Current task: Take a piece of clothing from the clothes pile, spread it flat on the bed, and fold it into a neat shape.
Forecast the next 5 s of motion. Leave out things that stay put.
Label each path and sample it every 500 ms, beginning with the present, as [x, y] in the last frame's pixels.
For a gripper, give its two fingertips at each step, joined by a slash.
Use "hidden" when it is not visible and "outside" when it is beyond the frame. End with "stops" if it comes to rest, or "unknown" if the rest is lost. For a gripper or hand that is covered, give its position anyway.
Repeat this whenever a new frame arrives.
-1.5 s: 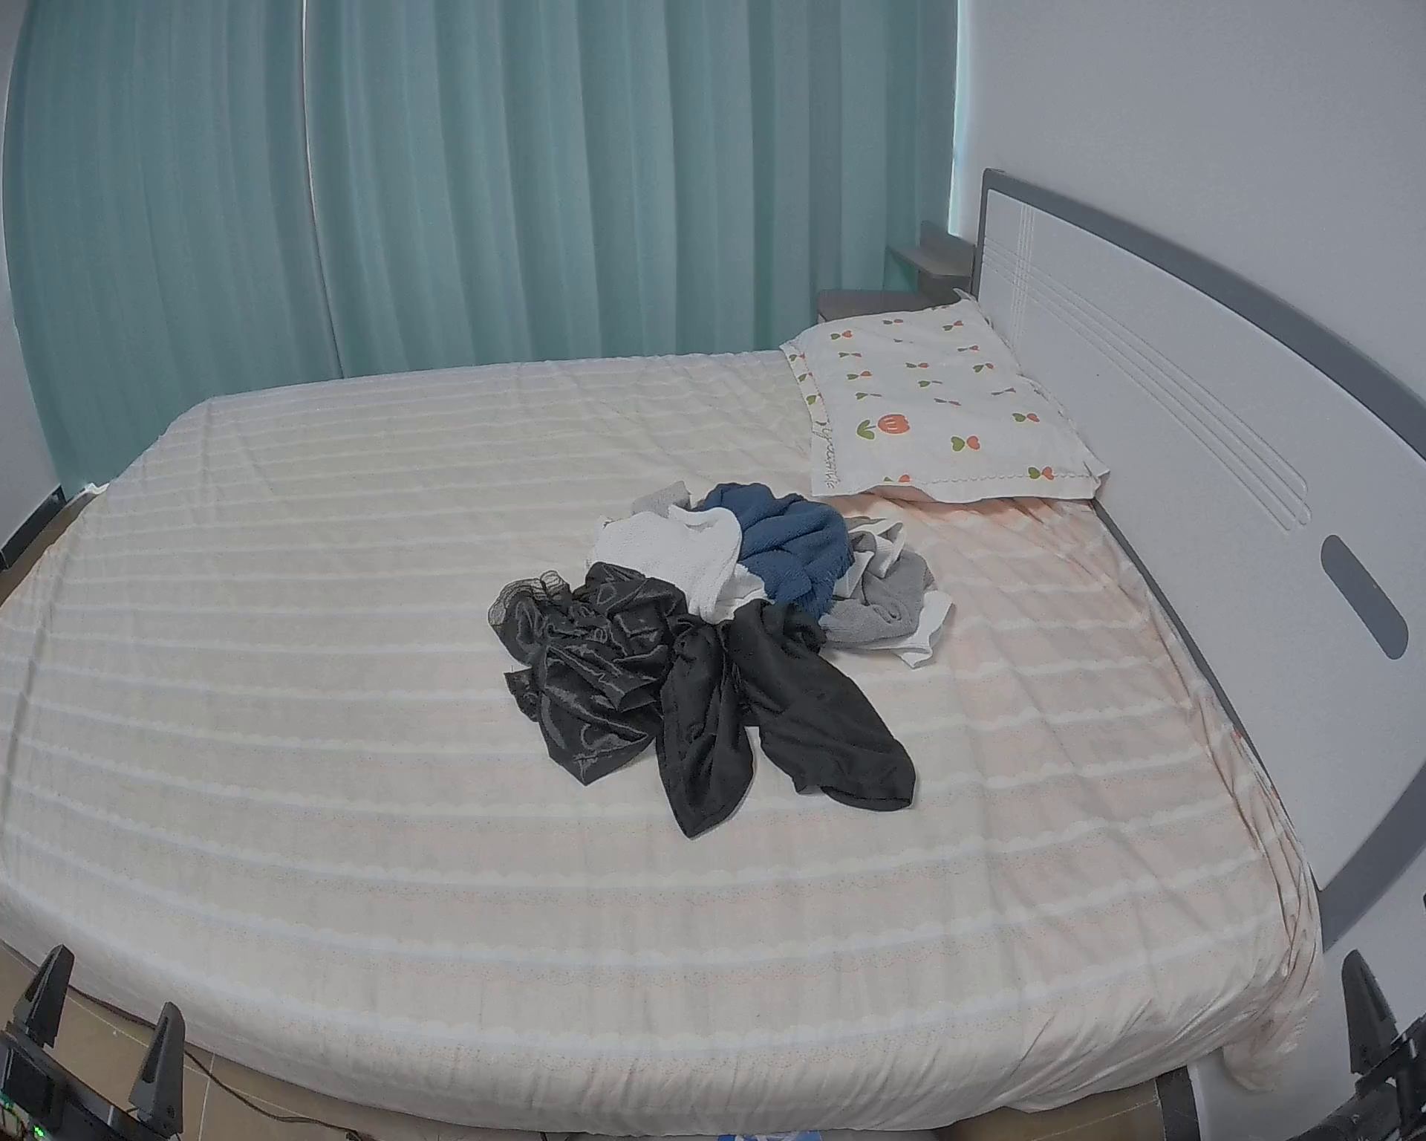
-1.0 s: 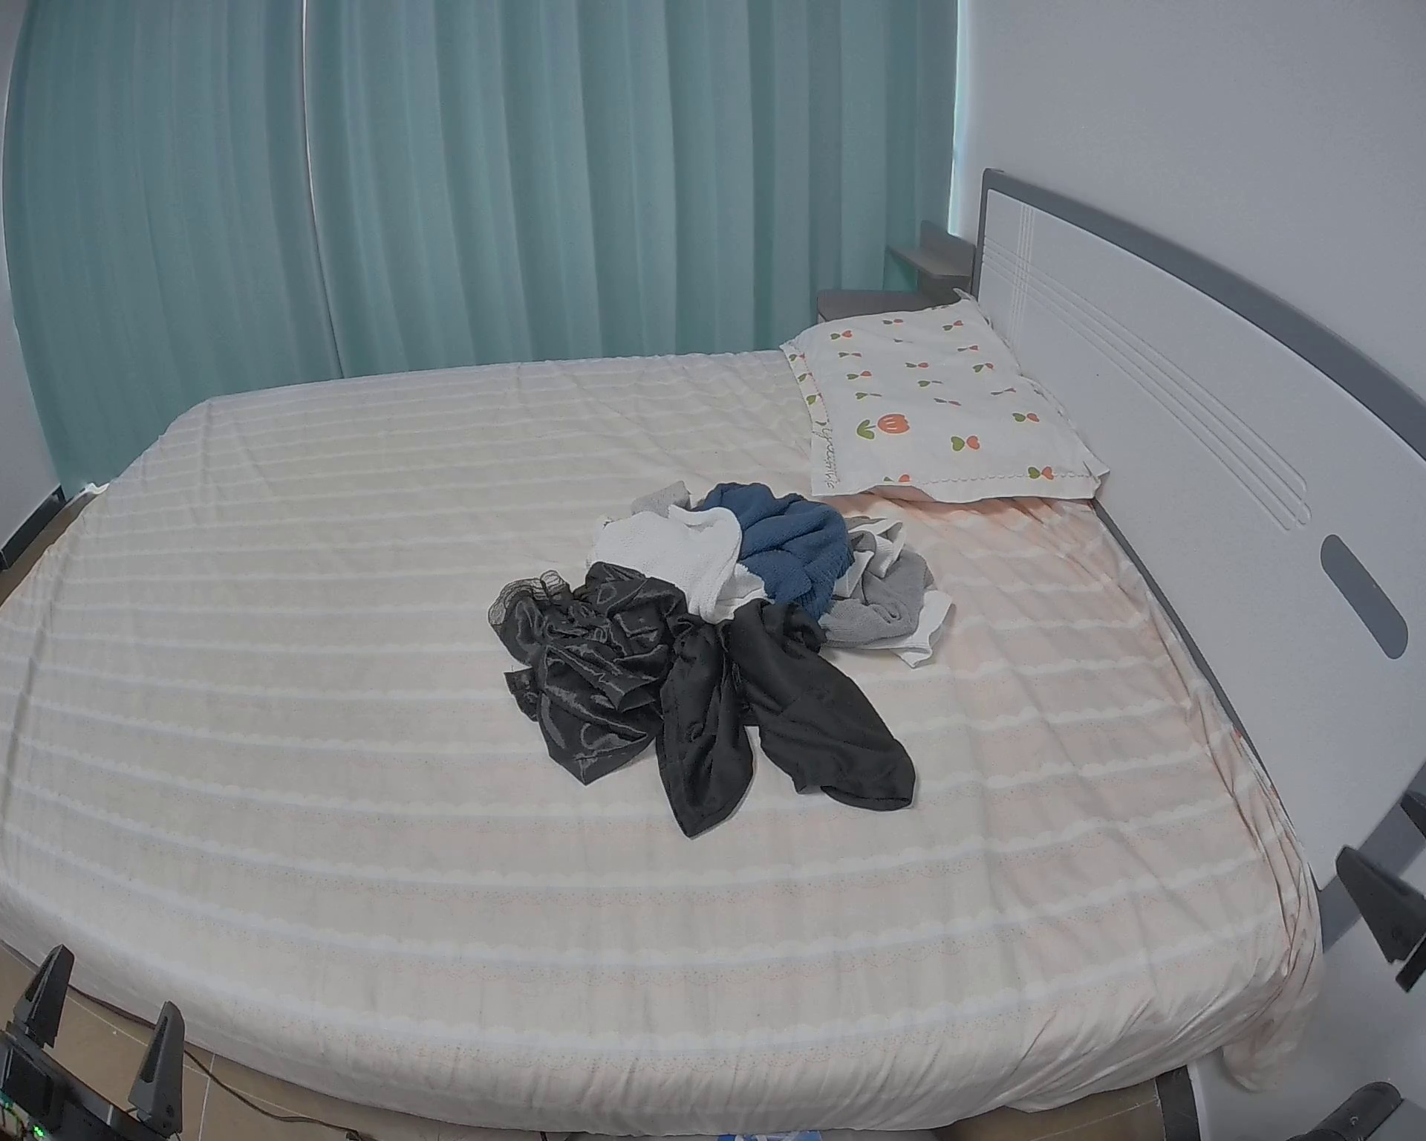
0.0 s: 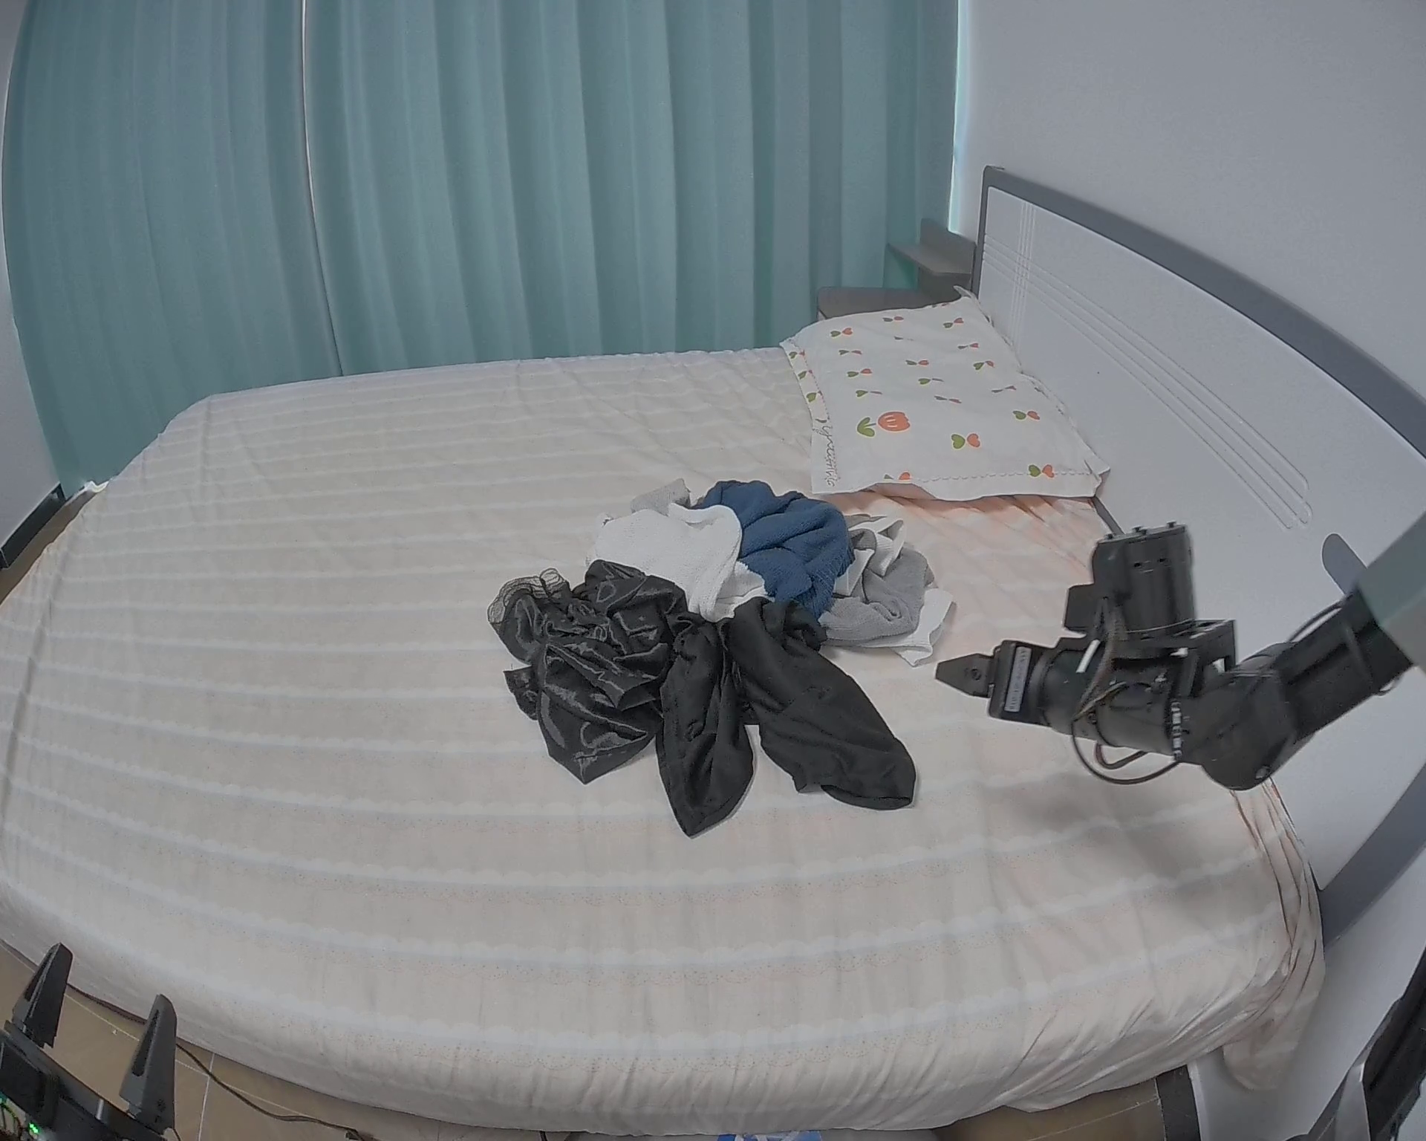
robot's left gripper: [66, 948]/[164, 999] [13, 864]/[80, 900] [109, 841]/[196, 866] [174, 851]/[271, 877] [292, 843]/[395, 851] [494, 811]/[600, 778] [632, 798]/[723, 756] [666, 799]/[753, 759] [691, 787]/[696, 784] [649, 691]/[654, 686] [558, 692]/[564, 687]
robot's right gripper: [943, 665]/[1037, 684] [868, 708]/[958, 729] [843, 719]/[928, 744] [824, 731]/[907, 755] [859, 742]/[864, 744] [885, 750]/[890, 753] [899, 744]/[903, 747] [902, 740]/[906, 743] [899, 729]/[903, 732] [923, 600]/[927, 604] [962, 584]/[965, 588]

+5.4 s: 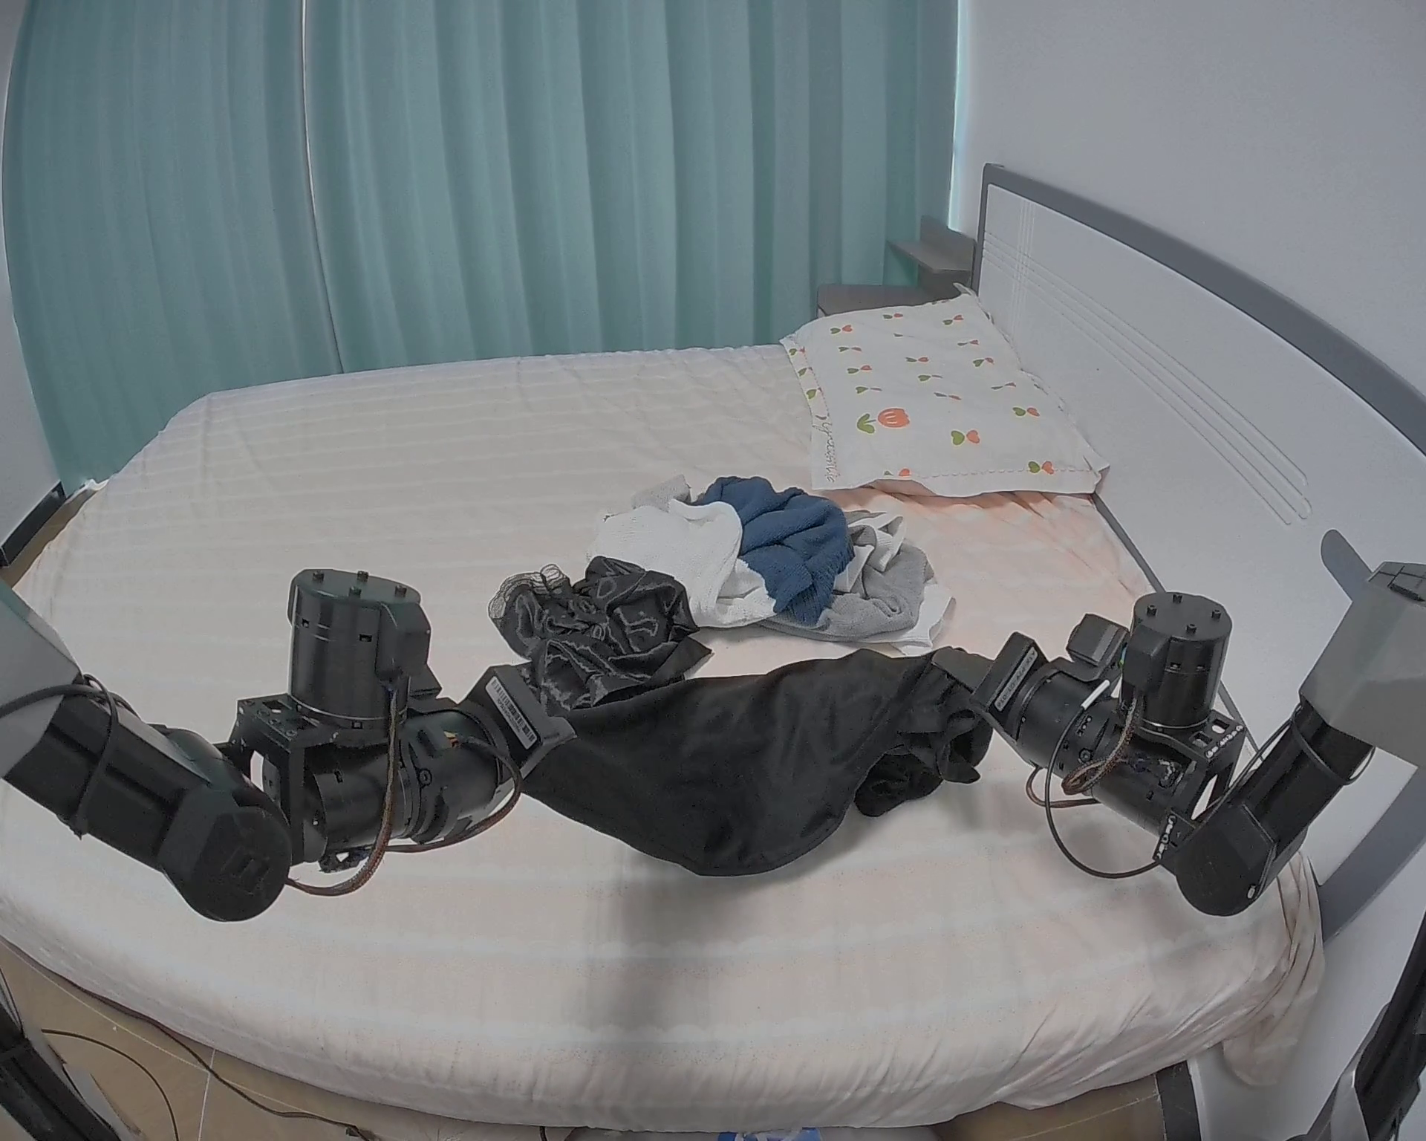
black T-shirt: [757, 755] [756, 756] [754, 757] [752, 769] [749, 788] [747, 807] [743, 814] [740, 818] [741, 827] [743, 837] [747, 845]
robot's left gripper: [565, 737]/[570, 732] [566, 771]/[571, 767] [554, 772]/[558, 767] [550, 766]/[554, 760] [541, 756]/[545, 750] [537, 759]/[542, 754] [532, 762]/[537, 756] [514, 759]/[518, 754] [507, 763]/[511, 758] [519, 796]/[524, 791] [486, 838]/[492, 833]
robot's right gripper: [944, 651]/[947, 655] [932, 678]/[935, 681] [924, 678]/[927, 681] [913, 666]/[917, 669] [915, 655]/[919, 659] [909, 659]/[913, 662] [904, 661]/[908, 665] [897, 656]/[902, 660] [895, 655]/[899, 658] [931, 687]/[935, 691] [992, 705]/[996, 708]

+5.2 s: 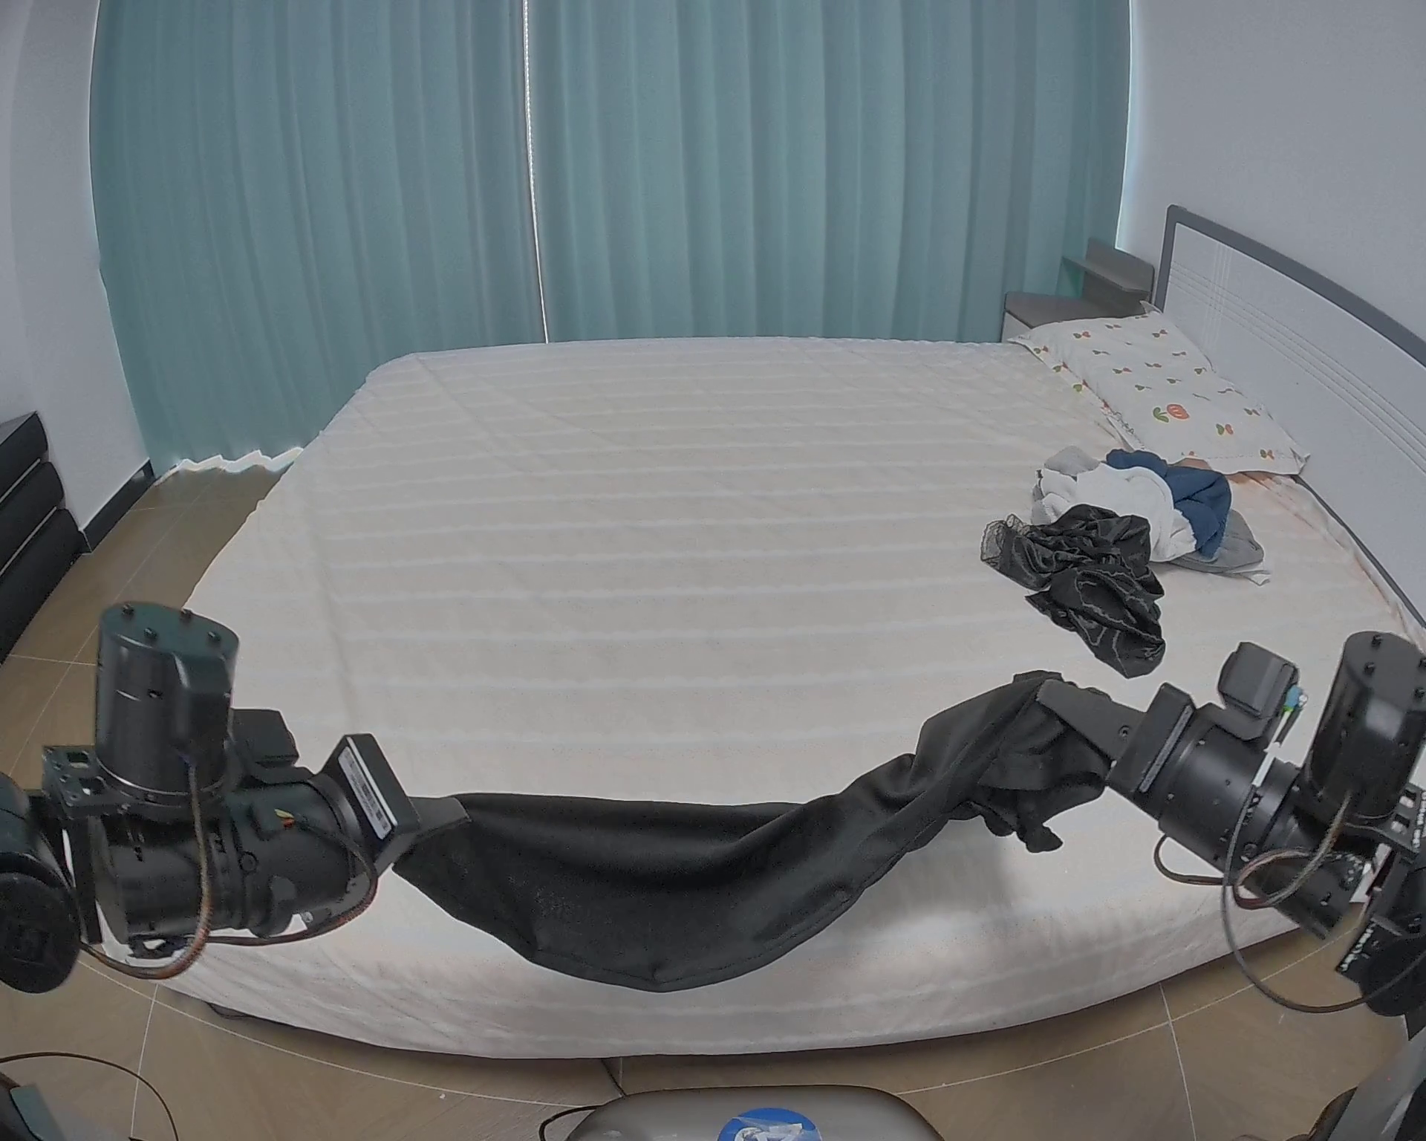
black T-shirt: [753, 847] [822, 749] [842, 684] [814, 740] [791, 796] [789, 816] [787, 818] [787, 818] [787, 818] [787, 793] [785, 782]
robot's left gripper: [458, 819]/[463, 813] [337, 600]/[340, 590] [367, 478]/[371, 468] [484, 557]/[488, 550] [511, 626]/[518, 612] [461, 648]/[493, 556] [437, 626]/[469, 538] [442, 696]/[480, 610] [436, 814]/[487, 728] [451, 936]/[521, 857] [477, 926]/[559, 866]
robot's right gripper: [1054, 683]/[1057, 687] [1251, 257]/[1252, 267] [1123, 121]/[1126, 128] [976, 308]/[979, 312] [929, 441]/[946, 458] [937, 480]/[1000, 535] [966, 463]/[1026, 518] [971, 573]/[1033, 622] [1006, 660]/[1068, 707] [1054, 776]/[1103, 831] [1060, 787]/[1107, 842]

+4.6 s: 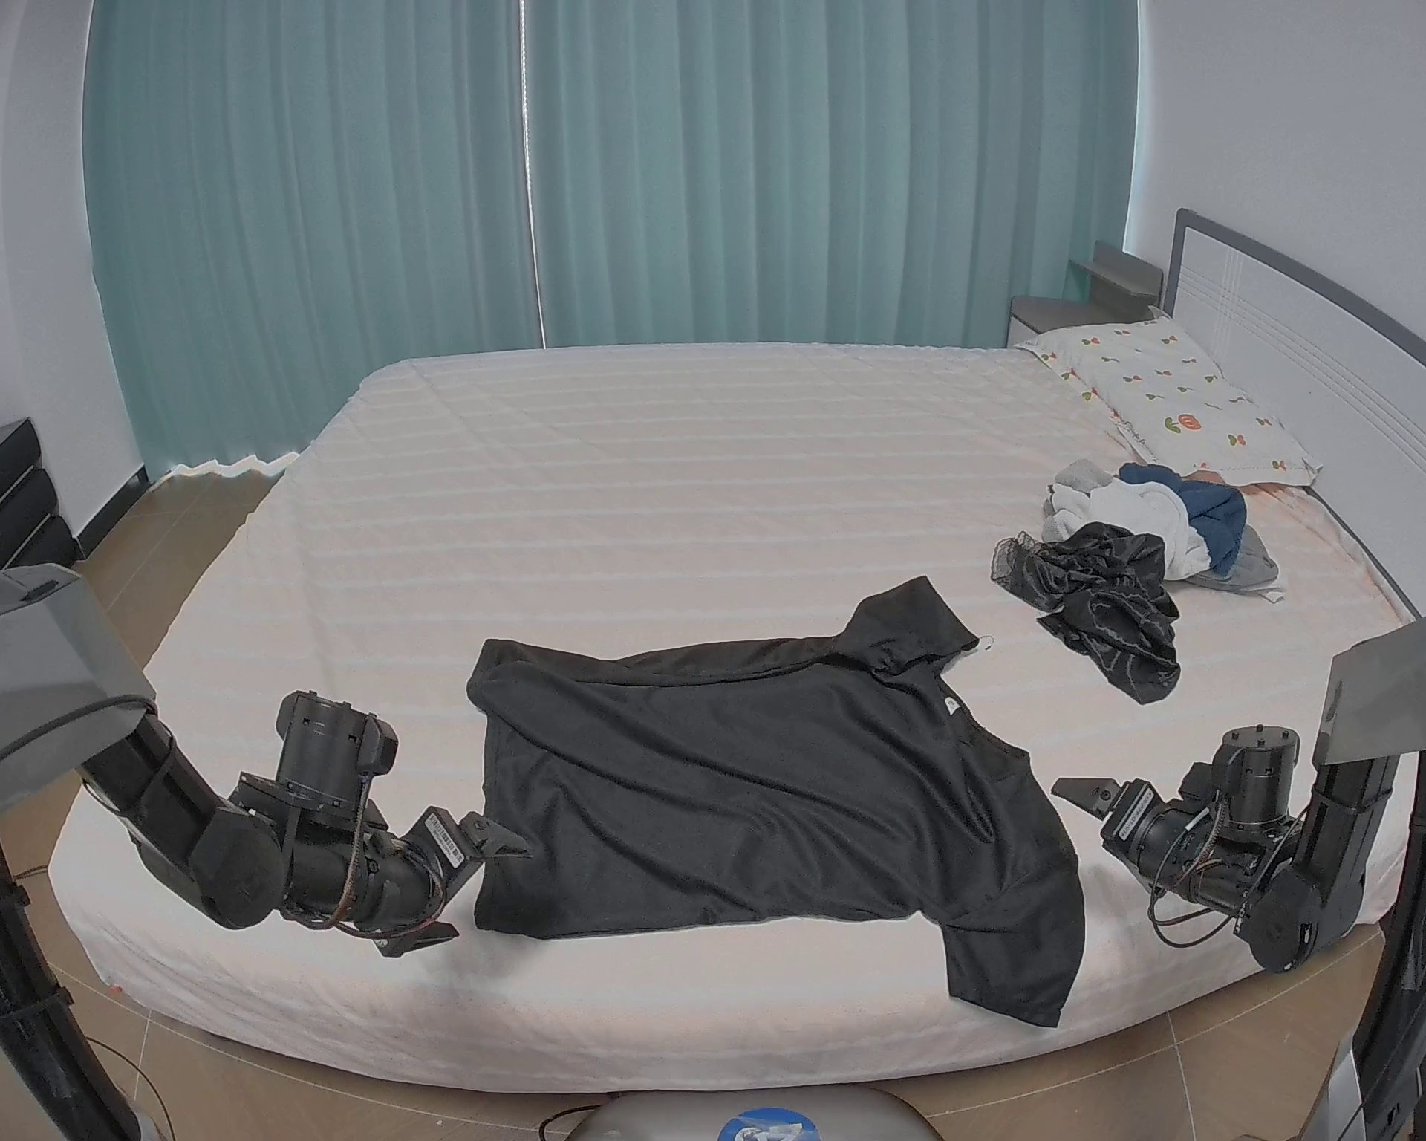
robot's left gripper: [457, 928]/[528, 851] [480, 931]/[565, 877] [493, 909]/[535, 886] [445, 906]/[449, 903] [425, 908]/[430, 904] stops
robot's right gripper: [1060, 781]/[1107, 836] [1058, 793]/[1105, 847] [1053, 802]/[1102, 855] [1046, 821]/[1096, 871] [1031, 814]/[1074, 857] [1045, 789]/[1048, 792] [1031, 779]/[1078, 813] [1026, 802]/[1037, 809] [1016, 752]/[1025, 758] [1019, 776]/[1076, 813] [1006, 855]/[1060, 876]

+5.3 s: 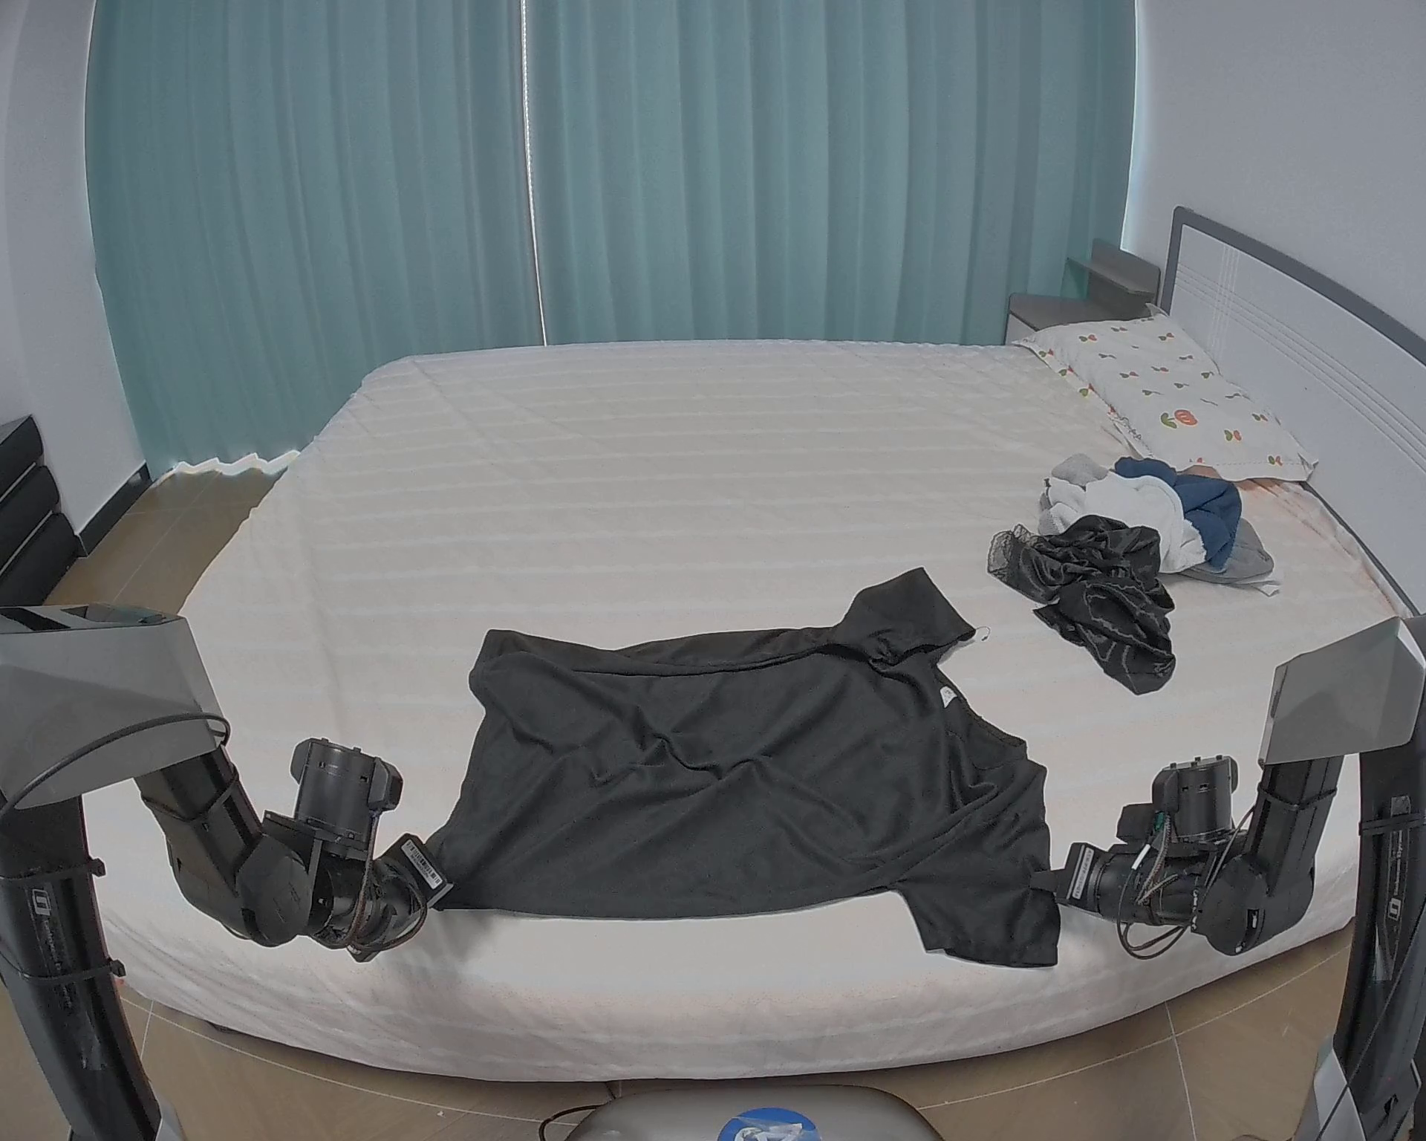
black T-shirt: [766, 776] [766, 793] [755, 825] [751, 825] [754, 825] [772, 831] [800, 852] [803, 881] [804, 889] [804, 896] [809, 876]
robot's left gripper: [427, 901]/[432, 897] [420, 929]/[425, 925] [406, 986]/[412, 984] [365, 966]/[452, 922] [350, 918]/[433, 864] [347, 908]/[424, 850] [361, 892]/[427, 818] [374, 890]/[438, 813] [382, 897]/[445, 821] stops
robot's right gripper: [1036, 874]/[1040, 875] [1071, 923]/[1075, 924] [1078, 975]/[1081, 976] [1047, 883]/[1109, 909] [1019, 811]/[1078, 843] [1003, 788]/[1058, 827] [994, 759]/[1048, 805] [967, 682]/[1020, 741] [940, 672]/[995, 730] [924, 612]/[975, 669] [953, 516]/[998, 573]

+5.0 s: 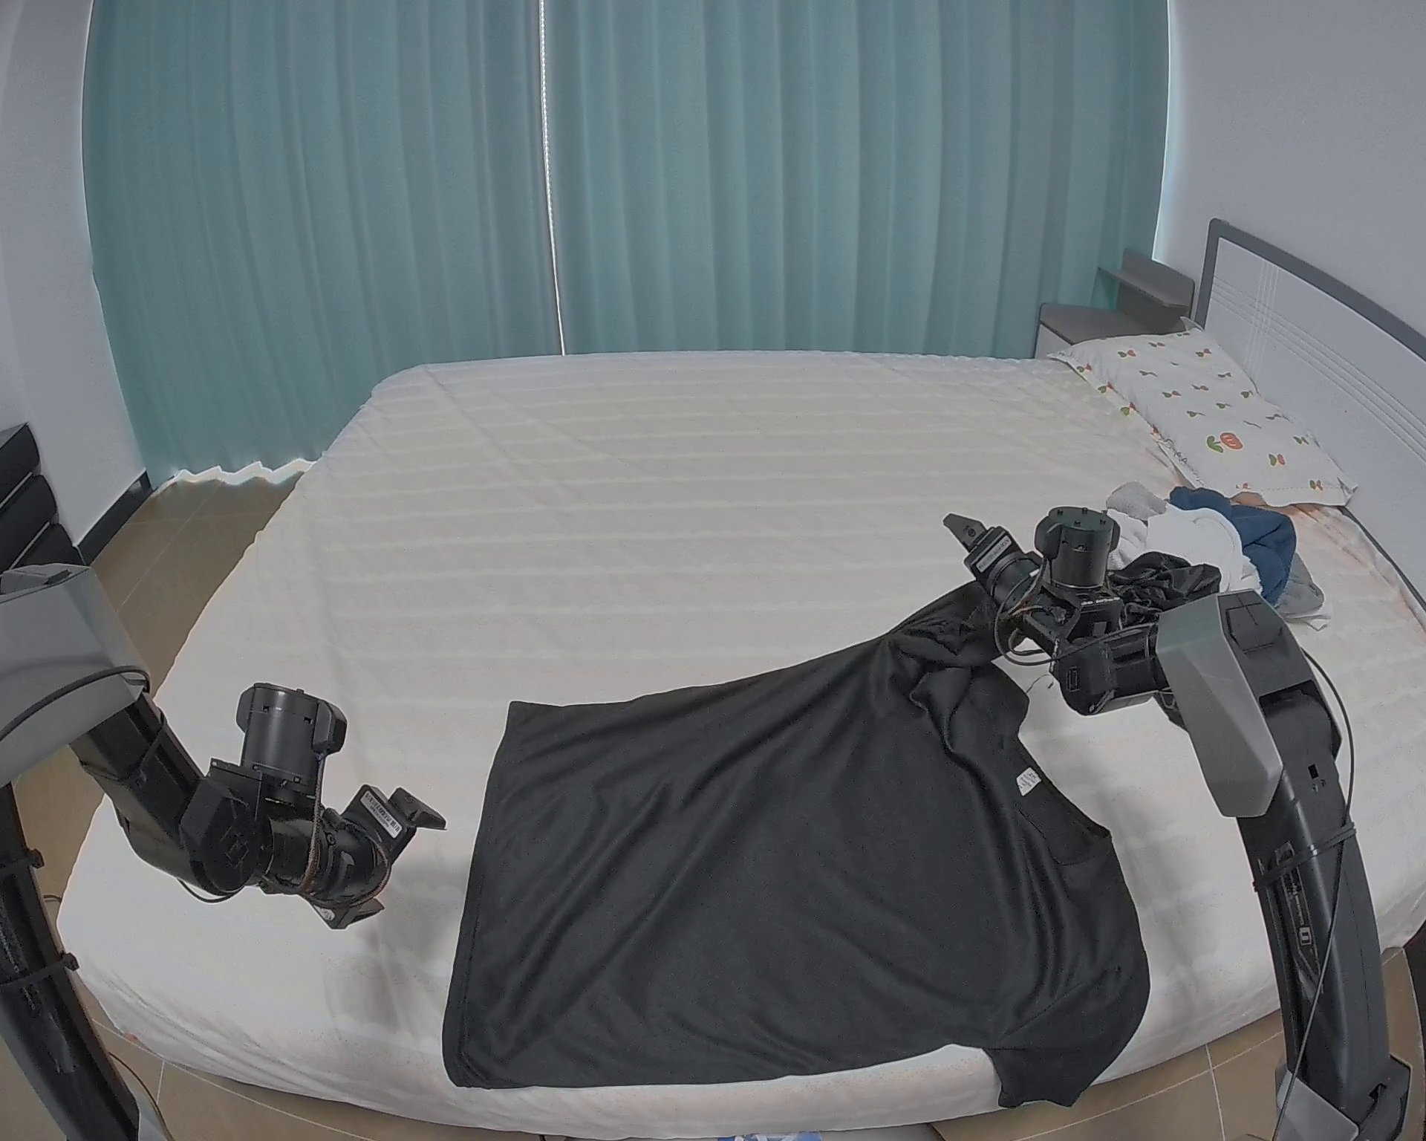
robot's left gripper: [383, 902]/[443, 824] [384, 901]/[444, 823] [390, 902]/[448, 820] [396, 875]/[455, 792] [438, 718]/[500, 641] [492, 702]/[552, 636] [496, 722]/[557, 663] [524, 707]/[528, 704] [477, 696]/[480, 692] [451, 689]/[454, 685] [438, 688]/[441, 684]
robot's right gripper: [953, 516]/[998, 573] [934, 506]/[985, 556] [923, 580]/[985, 618] [965, 610]/[1027, 650] [1003, 615]/[1061, 664] [991, 658]/[1050, 707] [991, 669]/[1050, 717] [991, 685]/[1051, 731] [1002, 676]/[1059, 723] [1010, 665]/[1066, 712] [979, 641]/[1036, 684]

